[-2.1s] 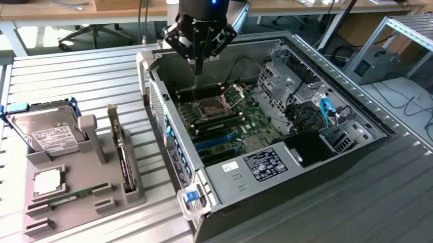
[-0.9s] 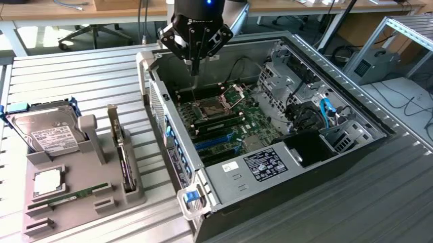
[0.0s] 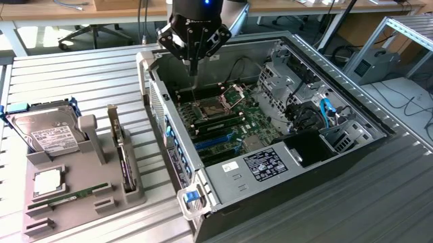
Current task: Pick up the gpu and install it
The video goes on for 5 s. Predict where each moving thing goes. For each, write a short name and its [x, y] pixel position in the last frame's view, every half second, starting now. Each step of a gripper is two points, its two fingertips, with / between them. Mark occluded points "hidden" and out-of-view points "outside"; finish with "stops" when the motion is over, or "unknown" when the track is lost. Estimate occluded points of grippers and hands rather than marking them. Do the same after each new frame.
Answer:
gripper: [193, 73]/[192, 73] [192, 73]/[192, 73] [191, 73]/[191, 73] [190, 73]/[189, 73] [188, 74]/[187, 74] [186, 74]/[186, 74] [185, 74]/[185, 74] stops

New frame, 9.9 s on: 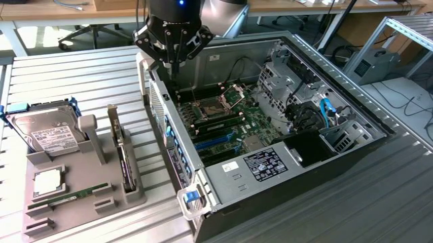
gripper: [175, 76]/[175, 76] [171, 77]/[171, 77] [166, 83]/[166, 83] [161, 89]/[160, 89] [159, 90]/[159, 90] [158, 92]/[158, 92] [157, 94]/[157, 94] [156, 96]/[156, 96] [155, 98]/[155, 98] [154, 99]/[154, 99] [153, 101]/[153, 101]

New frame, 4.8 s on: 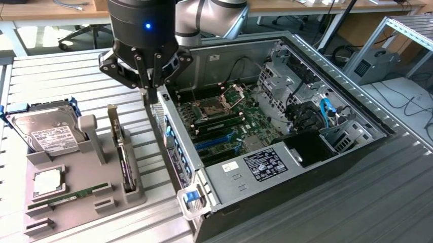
gripper: [154, 101]/[153, 101] [153, 102]/[153, 102] [152, 103]/[152, 103] [152, 104]/[151, 104] [151, 105]/[151, 105] [151, 107]/[151, 107] [152, 108]/[151, 109] [153, 112]/[152, 112] [154, 115]/[154, 115] [155, 119]/[155, 119] [156, 121]/[156, 121]

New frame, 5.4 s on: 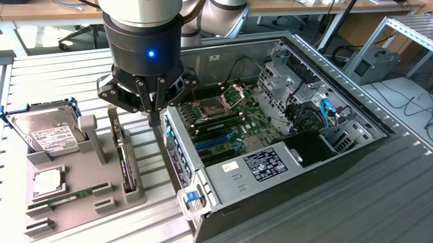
gripper: [156, 122]/[156, 122] [156, 122]/[156, 122] [147, 125]/[147, 125] [126, 130]/[125, 130] [126, 130]/[125, 130] [126, 130]/[125, 130] [128, 130]/[123, 131] [135, 128]/[116, 132] stops

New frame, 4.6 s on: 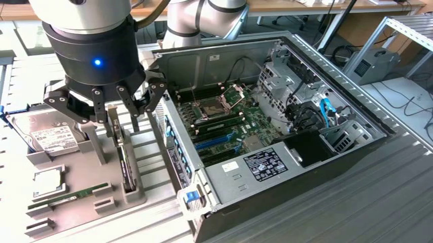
gripper: [136, 128]/[114, 133] [136, 130]/[114, 134] [137, 131]/[114, 135] [137, 131]/[115, 136] [137, 132]/[115, 137] [137, 133]/[115, 137] [137, 134]/[115, 138] stops

